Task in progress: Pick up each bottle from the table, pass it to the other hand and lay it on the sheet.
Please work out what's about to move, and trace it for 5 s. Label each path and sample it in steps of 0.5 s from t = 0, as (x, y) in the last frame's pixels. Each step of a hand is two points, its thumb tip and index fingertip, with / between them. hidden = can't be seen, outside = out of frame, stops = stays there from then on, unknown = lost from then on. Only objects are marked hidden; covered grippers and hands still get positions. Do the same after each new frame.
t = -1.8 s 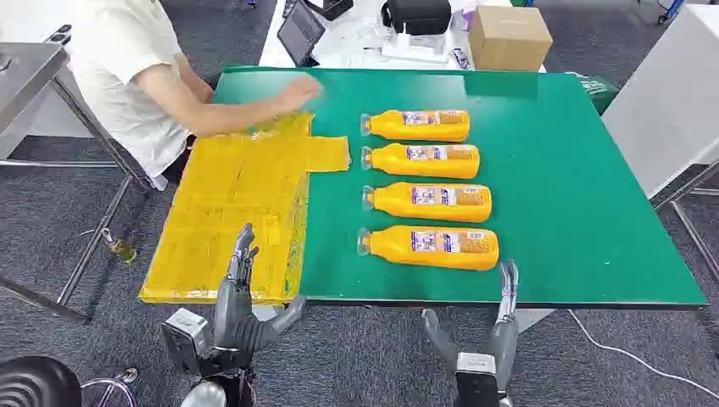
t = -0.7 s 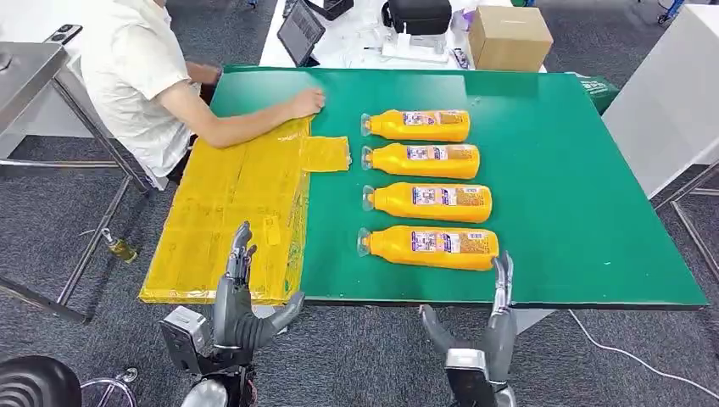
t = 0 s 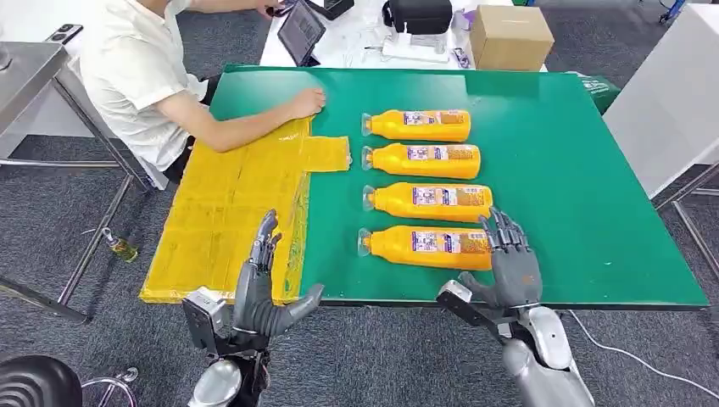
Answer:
orange detergent bottle: (431, 246) (431, 246) (431, 246) (431, 246) (445, 253) (463, 262) (424, 254) (418, 224) (373, 243) (339, 254) (322, 252)
black smartphone: (279, 8) (224, 10) (234, 31) (245, 52) (251, 60) (255, 64) (250, 64) (249, 63) (247, 53) (253, 40) (273, 20)
left robot hand: (321, 286)/(272, 210) (334, 289)/(290, 210) (336, 289)/(293, 210) (339, 290)/(296, 210) (340, 293)/(298, 213) (340, 297)/(299, 216) (320, 273)/(271, 214) (322, 277)/(280, 219) (342, 291)/(296, 231) (353, 295)/(305, 237) (349, 283)/(304, 234)
right robot hand: (462, 275)/(482, 217) (436, 273)/(453, 218) (436, 272)/(450, 217) (436, 270)/(447, 215) (452, 278)/(463, 228) (473, 288)/(485, 245) (438, 296)/(448, 246) (420, 270)/(443, 221) (381, 289)/(395, 233) (353, 304)/(359, 239) (342, 314)/(342, 237)
human hand on the right: (316, 90)/(326, 97) (316, 90)/(326, 97) (289, 77)/(301, 81) (263, 64)/(276, 66) (257, 61)/(270, 62) (256, 60)/(270, 61) (257, 63)/(271, 64) (257, 62)/(271, 63) (258, 63)/(273, 65) stops
human hand on the left: (276, 3)/(276, 13) (220, 13)/(234, 17) (232, 27)/(245, 33) (244, 41)/(256, 49) (250, 48)/(261, 54) (254, 53)/(264, 57) (249, 53)/(259, 57) (248, 52)/(258, 56) (244, 41)/(258, 51) (249, 29)/(262, 40) (268, 14)/(275, 24)

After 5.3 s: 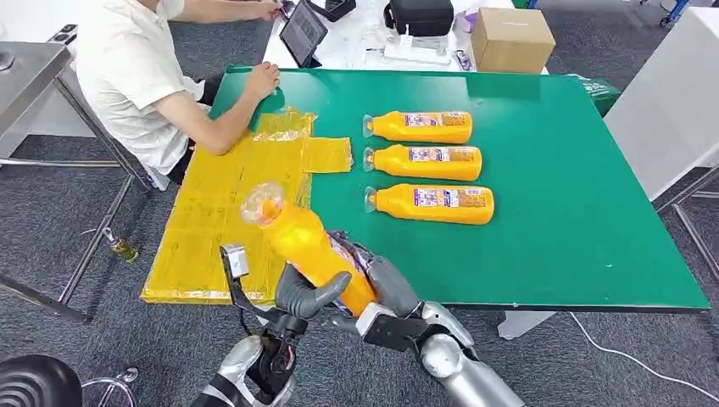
orange detergent bottle: (312, 251) (294, 251) (264, 233) (292, 227) (283, 226) (275, 225) (276, 225) (280, 225) (279, 227) (279, 228) (275, 195)
orange detergent bottle: (431, 202) (431, 202) (431, 202) (431, 202) (431, 202) (431, 202) (431, 202) (431, 202) (438, 226) (443, 248) (444, 248)
left robot hand: (347, 275)/(303, 233) (330, 266)/(288, 228) (302, 248)/(243, 220) (294, 250)/(281, 201) (286, 250)/(279, 201) (277, 250)/(278, 201) (276, 251)/(283, 198) (276, 253)/(290, 193) (317, 242)/(319, 176) (341, 240)/(311, 166) (348, 252)/(300, 175)
right robot hand: (335, 319)/(331, 235) (344, 334)/(339, 250) (362, 326)/(391, 236) (381, 319)/(381, 228) (363, 312)/(379, 226) (345, 305)/(378, 223) (346, 302)/(380, 224) (351, 299)/(384, 225) (355, 302)/(390, 229) (391, 297)/(417, 232) (425, 285)/(444, 225)
human hand on the right: (265, 64)/(276, 67) (266, 64)/(279, 67) (270, 65)/(281, 70) (171, 3)/(182, 0) (215, 22)/(229, 20) (260, 40)/(276, 40) (291, 62)/(307, 66) (320, 84)/(334, 93) (379, 194)/(393, 210) (379, 212)/(386, 233) (350, 173)/(355, 195)
human hand on the left: (280, 4)/(282, 13) (265, 42)/(268, 51) outside outside outside outside outside outside outside outside outside

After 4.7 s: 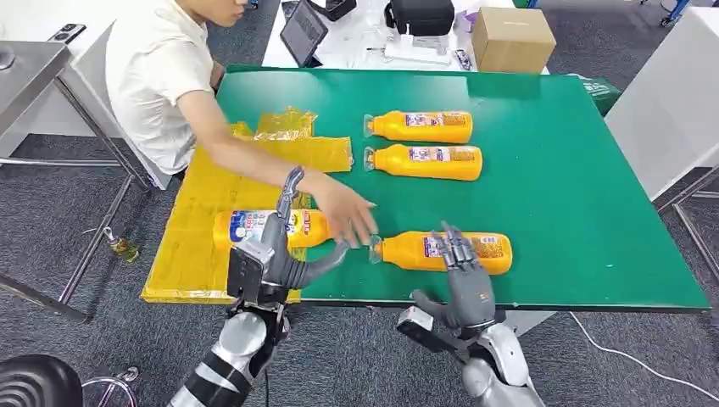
orange detergent bottle: (279, 228) (273, 172) (267, 116) stops
orange detergent bottle: (444, 252) (444, 246) (445, 241) (443, 234) (440, 228) (419, 227) (374, 235) (344, 247) (336, 242) (329, 237) (318, 236)
orange detergent bottle: (425, 161) (425, 161) (425, 161) (425, 161) (425, 161) (425, 161) (425, 161) (425, 161) (426, 162) (440, 210) (445, 234)
left robot hand: (345, 244)/(300, 169) (351, 257)/(301, 179) (356, 270)/(301, 190) (361, 275)/(311, 191) (360, 274)/(311, 191) (350, 265)/(304, 199) (350, 262)/(311, 207) (358, 257)/(322, 202) (358, 248)/(331, 205) (355, 242)/(324, 203) (342, 240)/(310, 200)
right robot hand: (413, 293)/(433, 233) (433, 279)/(452, 219) (452, 265)/(472, 206) (458, 256)/(473, 211) (462, 254)/(472, 216) (437, 263)/(450, 221) (385, 275)/(400, 227) (361, 286)/(369, 236) (351, 284)/(362, 234) (345, 294)/(355, 228) (339, 310)/(354, 236)
human hand on the right: (374, 205)/(375, 232) (334, 152)/(341, 170) (294, 100)/(307, 108) (306, 118)/(318, 125) (313, 128)/(325, 134) (314, 126)/(325, 133) (315, 125)/(326, 132) (333, 128)/(346, 134) (379, 136)/(396, 141) (402, 189)/(422, 200) (413, 153)/(428, 164)

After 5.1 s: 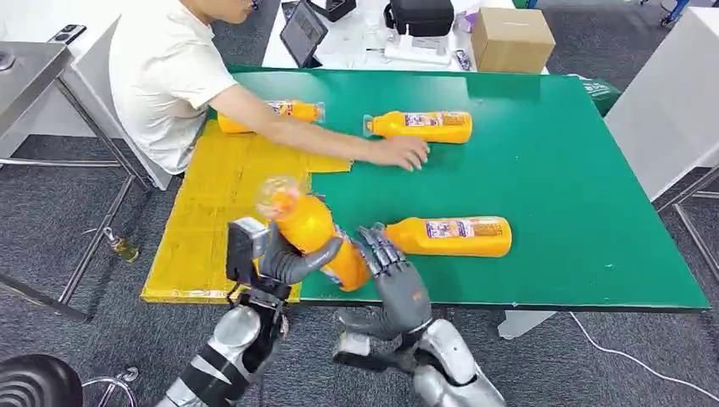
orange detergent bottle: (316, 236) (238, 216) (251, 228) (264, 239) (270, 244) (270, 243) (264, 203) (258, 145) stops
left robot hand: (339, 239)/(307, 199) (270, 226)/(220, 196) (278, 243)/(253, 200) (286, 261)/(287, 205) (293, 269)/(303, 207) (317, 272)/(321, 204) (353, 282)/(347, 199) (375, 304)/(362, 214) (382, 311)/(366, 221) (386, 307)/(371, 215) (390, 304)/(376, 209)
right robot hand: (338, 314)/(354, 238) (362, 322)/(380, 257) (356, 323)/(370, 259) (350, 323)/(361, 260) (346, 325)/(356, 263) (348, 330)/(357, 268) (362, 327)/(373, 268) (409, 293)/(425, 235) (432, 281)/(439, 222) (444, 267)/(456, 207) (442, 256)/(455, 201)
human hand on the right: (415, 141)/(428, 152) (330, 40)/(336, 55) (320, 60)/(329, 70) (310, 80)/(322, 85) (285, 76)/(296, 80) (255, 125)/(257, 139) (237, 180)/(231, 205) (234, 121)/(234, 142) (249, 170)/(254, 182) (253, 182)/(258, 192) (253, 182)/(258, 192)

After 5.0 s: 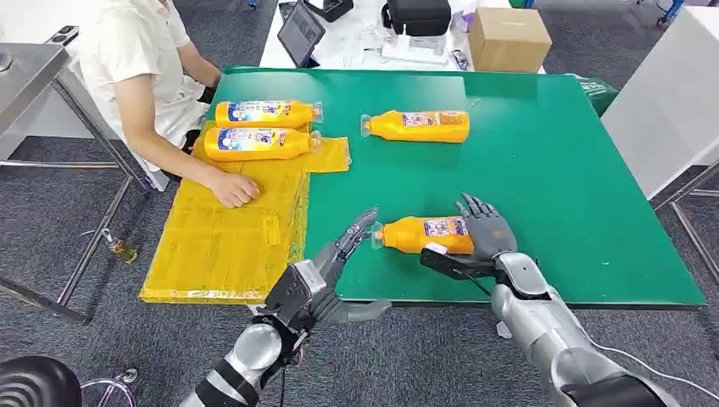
orange detergent bottle: (444, 235) (443, 233) (446, 234) (431, 224) (409, 217) (377, 214) (350, 216) (327, 220) (311, 224) (295, 229) (281, 229)
orange detergent bottle: (419, 126) (419, 126) (419, 126) (419, 126) (426, 138) (442, 169) (449, 215) (453, 244) stops
left robot hand: (390, 304)/(376, 209) (393, 305)/(381, 212) (393, 307)/(384, 216) (374, 280)/(345, 203) (356, 261)/(317, 198) (342, 257)/(306, 205) (351, 261)/(310, 210) (357, 263)/(314, 210) (352, 256)/(308, 205) (347, 249)/(303, 199) (336, 244)/(291, 199)
right robot hand: (442, 256)/(455, 201) (437, 253)/(448, 205) (440, 253)/(453, 214) (431, 251)/(443, 210) (412, 250)/(426, 206) (377, 250)/(399, 201) (354, 252)/(368, 200) (340, 256)/(343, 202) (332, 263)/(329, 206) (324, 269)/(314, 211) (312, 281)/(302, 211)
human hand on the right: (253, 182)/(258, 192) (253, 182)/(258, 192) (258, 182)/(266, 195) (339, 140)/(352, 149) (393, 126)/(408, 134) (407, 153)/(421, 166) (416, 176)/(430, 189) (414, 176)/(427, 190) (394, 144)/(408, 157) (375, 113)/(389, 125) (367, 100)/(382, 112)

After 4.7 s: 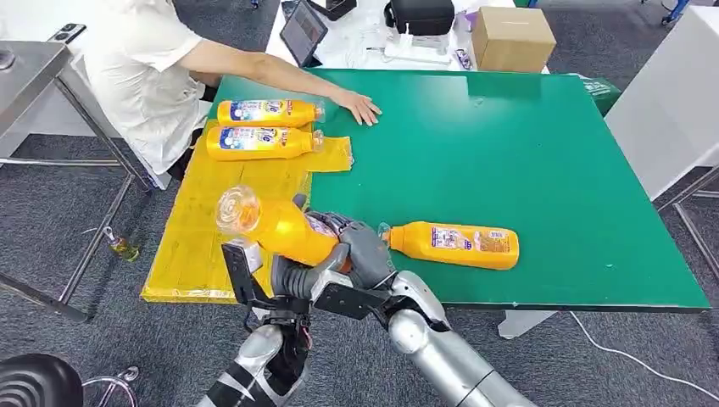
orange detergent bottle: (289, 230) (275, 228) (265, 222) (280, 216) (301, 220) (303, 227) (306, 234) (309, 235) (312, 237) (303, 228) (282, 209)
left robot hand: (345, 245)/(300, 197) (328, 242)/(283, 200) (313, 236)/(261, 204) (304, 235)/(263, 201) (300, 243)/(285, 196) (297, 252)/(292, 196) (294, 260)/(299, 197) (292, 263)/(297, 199) (289, 266)/(296, 201) (288, 270)/(288, 202) (289, 274)/(272, 202)
right robot hand: (321, 271)/(308, 212) (304, 289)/(298, 210) (319, 295)/(339, 195) (376, 282)/(423, 172) (405, 270)/(449, 165) (397, 263)/(430, 170) (390, 256)/(413, 175) (387, 257)/(408, 179) (384, 258)/(404, 184) (400, 261)/(421, 192) (438, 267)/(463, 203)
human hand on the right: (367, 100)/(382, 112) (367, 100)/(382, 112) (367, 100)/(382, 112) (367, 100)/(381, 112) (367, 100)/(381, 112) (367, 100)/(380, 112) (366, 100)/(380, 112) (366, 100)/(380, 113) (366, 100)/(380, 113) (344, 110)/(354, 124) (295, 130)/(298, 145)

